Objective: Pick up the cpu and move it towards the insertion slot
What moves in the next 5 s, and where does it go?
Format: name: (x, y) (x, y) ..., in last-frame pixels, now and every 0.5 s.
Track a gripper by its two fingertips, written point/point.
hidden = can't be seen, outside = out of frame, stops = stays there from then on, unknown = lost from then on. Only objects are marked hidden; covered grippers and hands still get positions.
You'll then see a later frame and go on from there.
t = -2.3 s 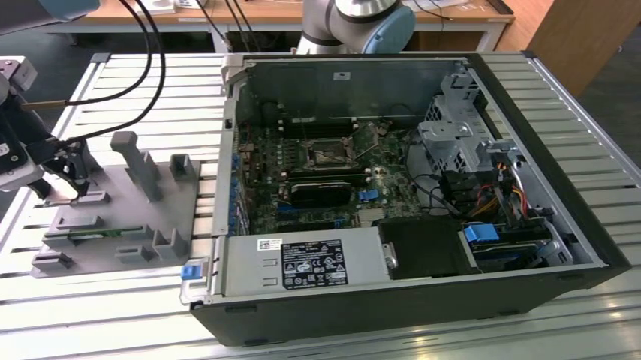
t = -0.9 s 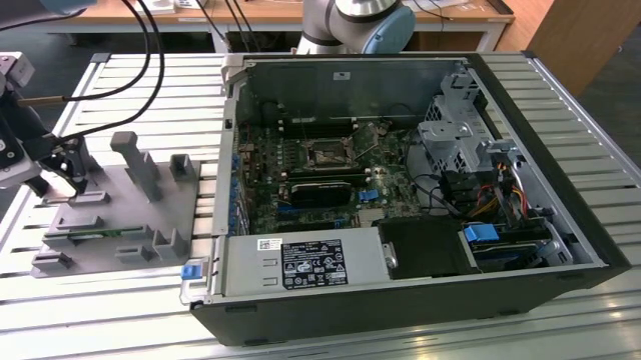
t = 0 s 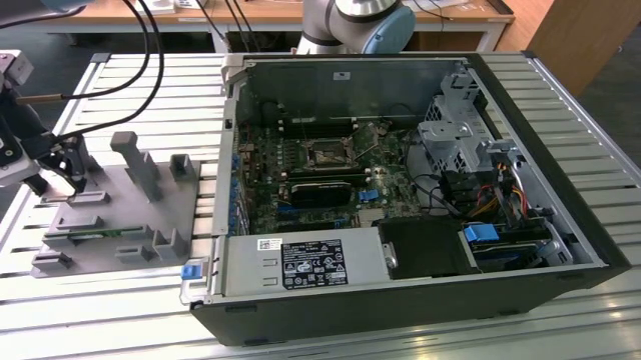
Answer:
gripper: (78, 187)/(45, 190) (78, 187)/(45, 189) (77, 186)/(44, 188) (77, 185)/(44, 188) (76, 184)/(43, 187) (75, 183)/(41, 185) (74, 182)/(40, 184) (73, 181)/(39, 183) stops

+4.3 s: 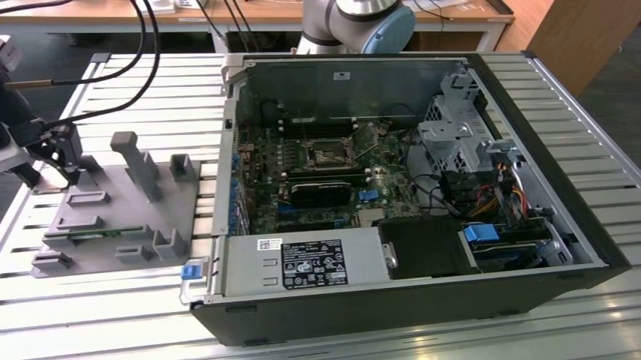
square cpu chip: (48, 191) (47, 190) (47, 189) (46, 187) (45, 186) (44, 185) (43, 184) (42, 183) stops
gripper: (72, 179)/(38, 182) (71, 178)/(37, 181) (70, 177)/(36, 179) (69, 176)/(34, 178) (68, 175)/(33, 177) (67, 174)/(32, 176) (66, 172)/(31, 175) (65, 171)/(30, 174) stops

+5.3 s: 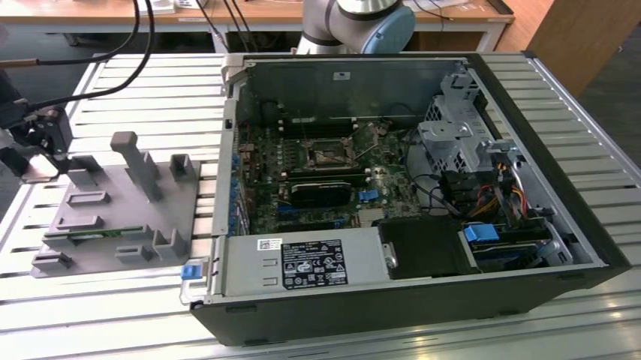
square cpu chip: (38, 180) (37, 179) (36, 178) (36, 177) (35, 176) (34, 175) (33, 174) (32, 173) stops
gripper: (62, 168)/(26, 170) (61, 167)/(25, 169) (60, 166)/(25, 168) (60, 166)/(24, 168) (59, 164)/(23, 167) (58, 164)/(22, 166) (57, 163)/(21, 165) (56, 162)/(20, 164) (55, 161)/(19, 163) stops

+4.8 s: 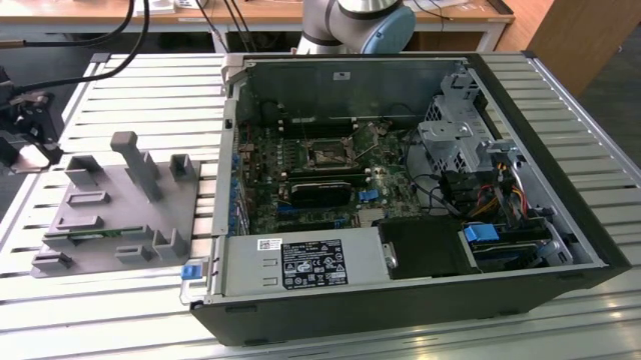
square cpu chip: (29, 170) (28, 169) (26, 167) (24, 166) (22, 164) (20, 163) (19, 162) (18, 160) (17, 159) stops
gripper: (53, 158)/(17, 161) (52, 157)/(15, 159) (51, 156)/(14, 158) (50, 155)/(13, 157) (49, 153)/(11, 155) (48, 152)/(10, 154) (47, 151)/(8, 153) (45, 149)/(7, 151) (44, 148)/(5, 150) (43, 146)/(4, 148) (41, 144)/(1, 146)

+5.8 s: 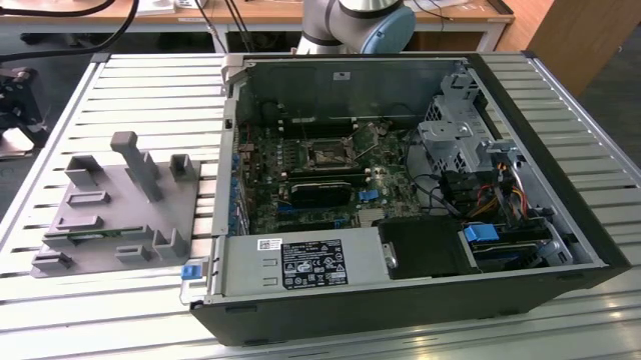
square cpu chip: (13, 154) (12, 153) (11, 151) (10, 150) (8, 148) (7, 147) (6, 146) (5, 144) stops
gripper: (39, 142)/outside (38, 140)/outside (36, 139)/outside (35, 138)/outside (34, 136)/outside (33, 135)/outside (32, 134)/outside (30, 132)/outside (29, 131)/outside stops

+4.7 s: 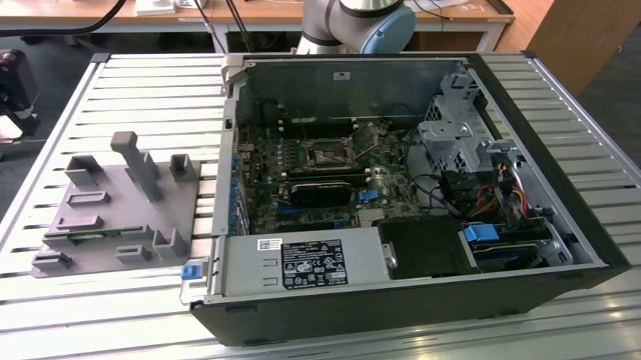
square cpu chip: (3, 141) (2, 140) (2, 138) (1, 137) (0, 136) (0, 134) (0, 133) stops
gripper: (28, 129)/outside (27, 128)/outside (26, 127)/outside (25, 126)/outside (24, 125)/outside (22, 123)/outside (21, 121)/outside (19, 120)/outside (18, 118)/outside stops

